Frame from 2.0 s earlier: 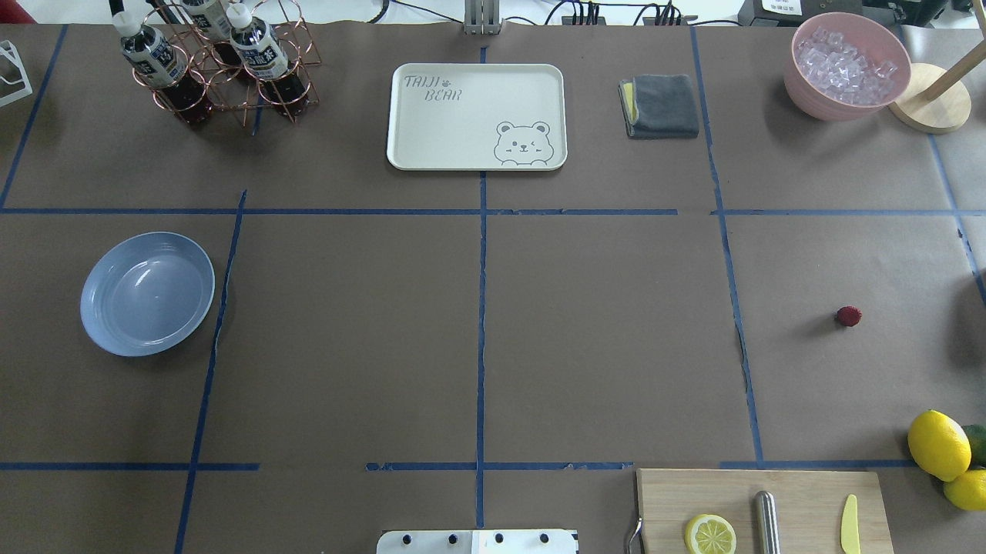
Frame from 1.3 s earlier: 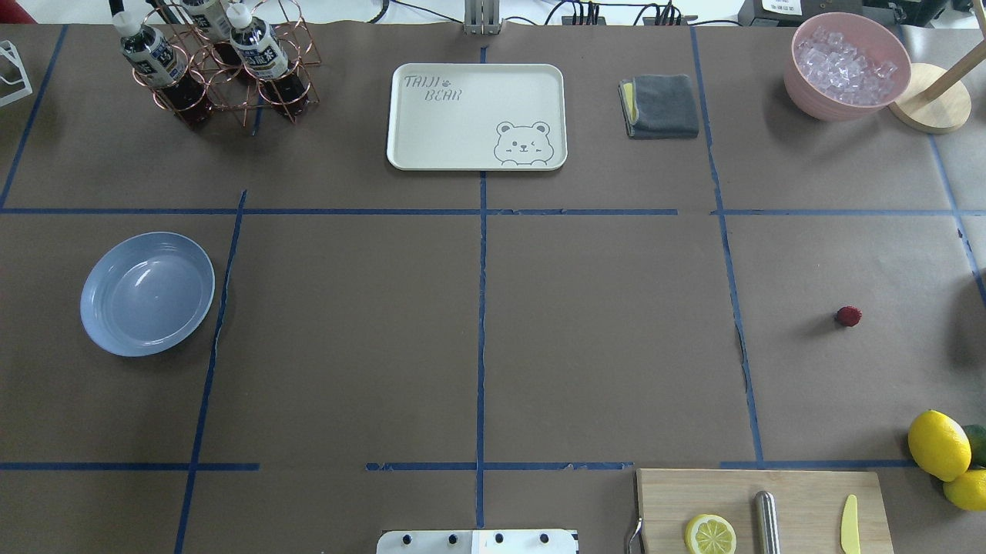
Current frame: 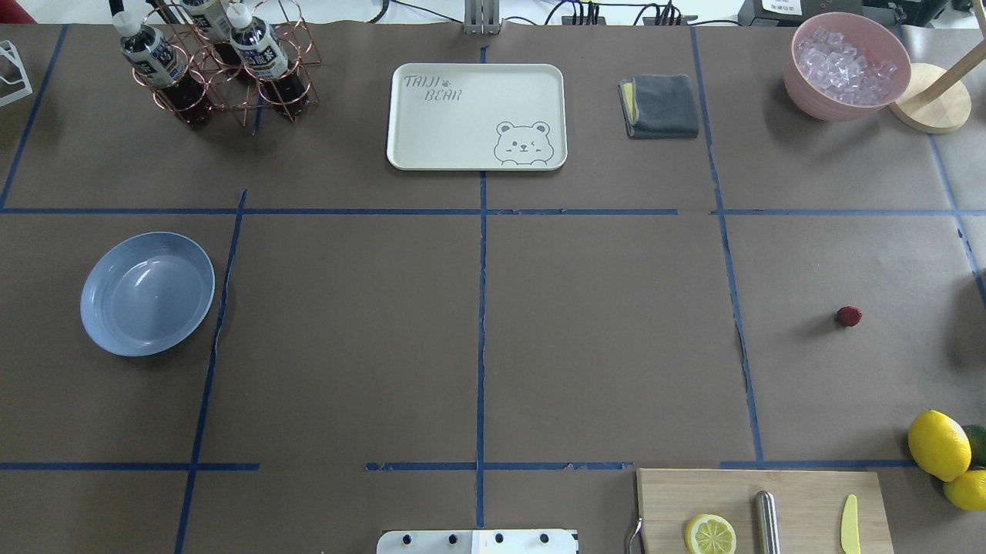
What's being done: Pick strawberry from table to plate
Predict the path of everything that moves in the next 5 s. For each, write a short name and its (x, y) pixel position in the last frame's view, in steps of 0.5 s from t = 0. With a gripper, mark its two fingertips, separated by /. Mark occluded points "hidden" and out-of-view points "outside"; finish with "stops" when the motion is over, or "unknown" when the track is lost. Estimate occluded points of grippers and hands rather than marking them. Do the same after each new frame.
blue plate: (148, 294) (148, 294) (148, 294) (161, 301) (233, 293) (378, 275) (458, 286) (477, 307) (479, 312) stops
left gripper: outside (48, 244)/(23, 246) (89, 286)/(69, 288) (106, 295)/(92, 295) (178, 286)/(167, 286) (321, 266)/(311, 266) (403, 275)/(394, 275) (400, 274)/(390, 273) (344, 231)/(332, 228) (296, 194)/(282, 189) outside

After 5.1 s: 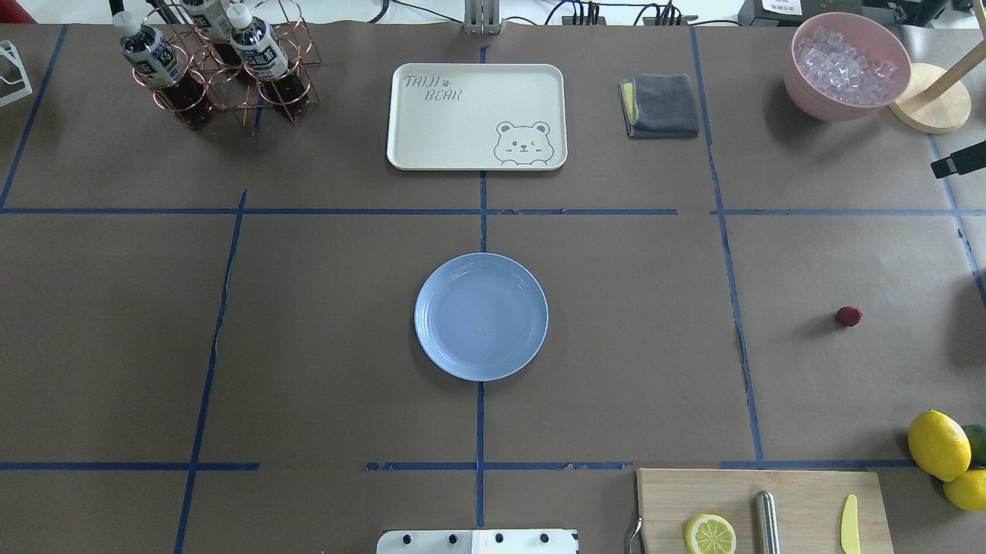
red strawberry: (847, 317) (847, 317) (847, 317) (844, 316) (837, 314) (830, 311) (727, 282) (609, 261) (493, 309) (489, 314) (485, 319)
right gripper: (934, 171)/(954, 165) (888, 200)/(909, 194) (847, 254)/(870, 250) (823, 290)/(846, 288) (821, 299)/(842, 297) (818, 308)/(839, 305) (716, 280)/(737, 277) (598, 258)/(620, 255) (481, 308)/(504, 308) (477, 299)/(504, 299) (473, 291)/(504, 291)

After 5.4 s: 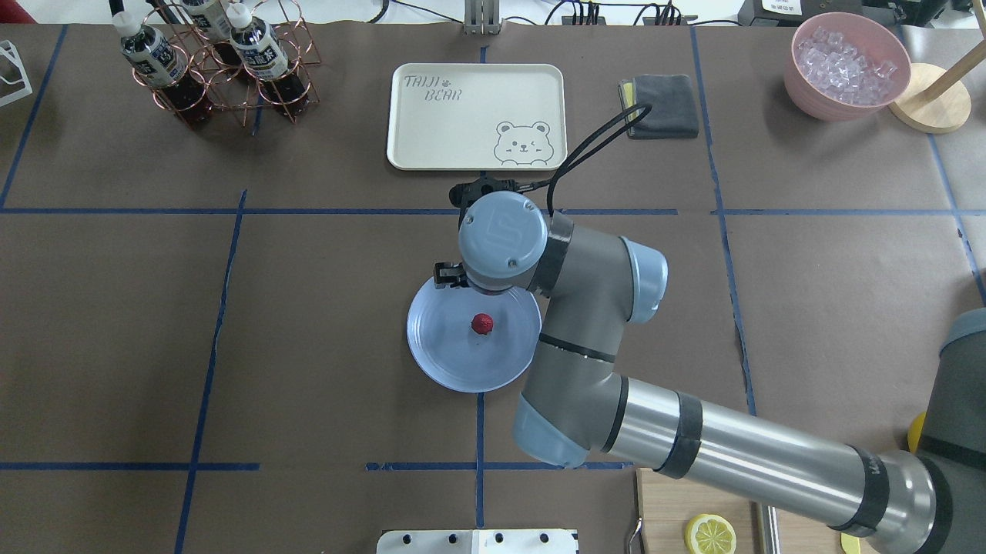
right gripper: (470, 283)/(504, 283) (692, 171)/(714, 165) (889, 109)/(907, 103) outside outside outside outside outside outside outside outside

